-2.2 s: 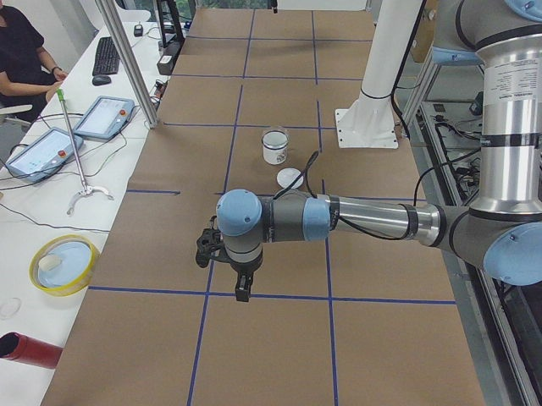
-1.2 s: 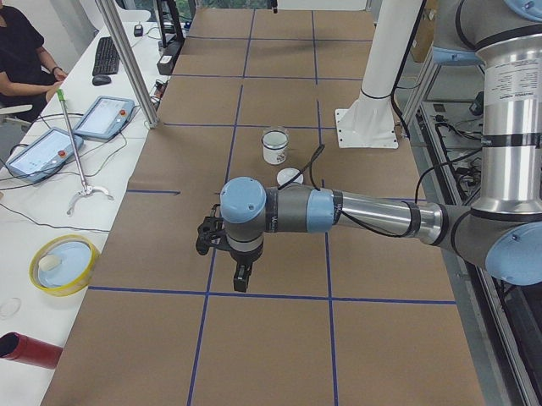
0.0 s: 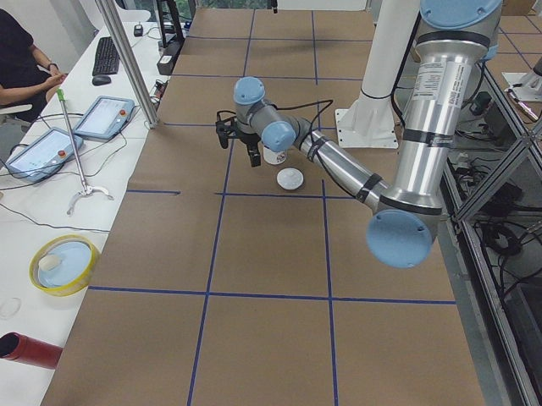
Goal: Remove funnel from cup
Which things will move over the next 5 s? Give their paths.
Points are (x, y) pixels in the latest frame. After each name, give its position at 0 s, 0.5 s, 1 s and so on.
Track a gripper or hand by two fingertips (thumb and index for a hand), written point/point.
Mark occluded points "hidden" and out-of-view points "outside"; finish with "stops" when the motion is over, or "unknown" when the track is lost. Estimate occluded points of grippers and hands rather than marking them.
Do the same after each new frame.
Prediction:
clear glass funnel: hidden (274, 137) (274, 137) (274, 137) (274, 137) (274, 137) (274, 137) (272, 130) (269, 123) (262, 118) (234, 128)
human hand on the left: (62, 76)/(67, 78) (60, 79)/(64, 81) (59, 80)/(64, 82) (59, 80)/(64, 82) (59, 79)/(64, 81) (58, 74)/(65, 78) (65, 63)/(71, 70) (65, 65)/(71, 70) (65, 67)/(71, 71) (65, 67)/(71, 71) (69, 60)/(75, 65)
human hand on the right: (56, 75)/(63, 76) (57, 78)/(63, 78) (57, 78)/(64, 79) (57, 78)/(64, 79) (57, 77)/(63, 79) (55, 74)/(62, 75) (93, 49)/(106, 45) (97, 49)/(111, 44) (98, 50)/(112, 45) (97, 52)/(111, 47) (85, 54)/(97, 52)
robot's left gripper: (253, 169)/(248, 147) (258, 133)/(251, 116) (261, 132)/(254, 117) (265, 133)/(257, 121) (269, 134)/(262, 124) (273, 135)/(268, 127) (274, 134)/(271, 130) (273, 133)/(272, 130) (272, 125)/(272, 124) (259, 107)/(258, 106) (227, 107)/(226, 106)

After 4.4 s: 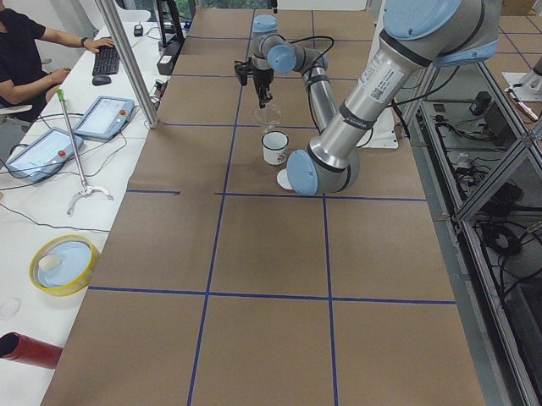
clear glass funnel: (267, 117) (239, 126) (211, 136) (200, 144) (206, 152) (209, 155) stops
human hand on the left: (64, 69)/(70, 72) (68, 61)/(74, 66) (72, 54)/(78, 60) (80, 58)/(87, 63) (92, 71)/(100, 76) (97, 77)/(105, 81) stops
human hand on the right: (99, 52)/(113, 47) (87, 53)/(99, 51) (75, 55)/(85, 55) (74, 61)/(83, 62) (83, 70)/(92, 70) (86, 74)/(96, 74) stops
robot's left gripper: (263, 109)/(262, 108) (232, 105)/(232, 104) (201, 122)/(200, 121) (191, 136)/(191, 135) (199, 141)/(198, 140) (204, 144)/(204, 144) (205, 146)/(204, 145) (214, 158)/(206, 146) (237, 165)/(226, 148) (264, 170)/(251, 155) (285, 174)/(272, 161)

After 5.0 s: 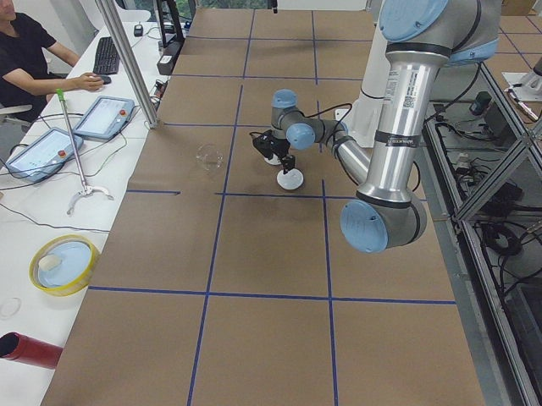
white round lid: (290, 178) (290, 178) (290, 178) (289, 177) (284, 169) (279, 162) (275, 154) (271, 145) (266, 135) (268, 134) (271, 136)
robot's left gripper: (284, 174)/(271, 160) (293, 174)/(279, 162) (298, 177)/(285, 166) (297, 178)/(287, 169) (294, 176)/(289, 171) (286, 164)/(280, 159) (278, 146)/(272, 142) (274, 135)/(268, 131) (269, 130)/(264, 126) (273, 131)/(268, 127) (275, 131)/(271, 128)

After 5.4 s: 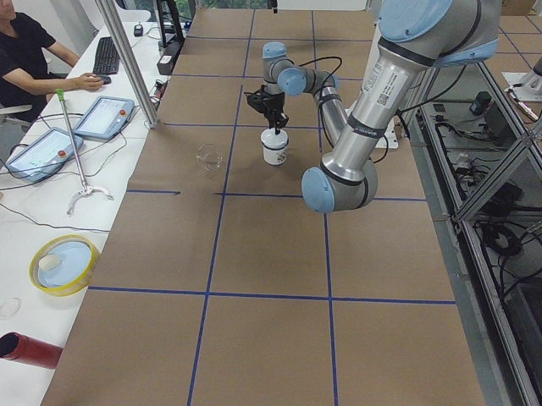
robot's left gripper: (277, 134)/(272, 130) (280, 134)/(275, 130) (280, 135)/(276, 131) (280, 136)/(275, 132) (279, 136)/(275, 132) (279, 138)/(273, 133) (279, 137)/(269, 125) (269, 140)/(261, 125) (242, 170)/(243, 151) (216, 252)/(228, 226) (224, 291)/(237, 261)

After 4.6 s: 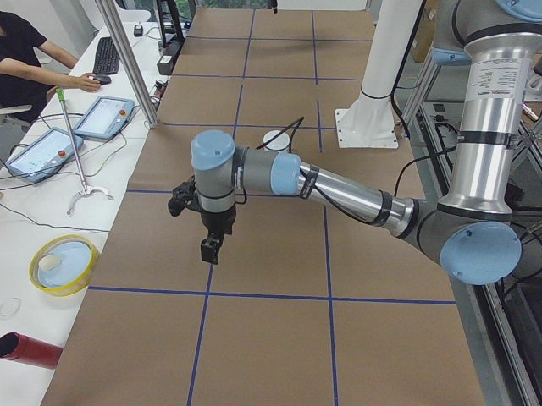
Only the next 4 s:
robot's left gripper: (215, 262)/(228, 235) (226, 293)/(238, 262) (230, 296)/(241, 265) (225, 298)/(237, 267) stops

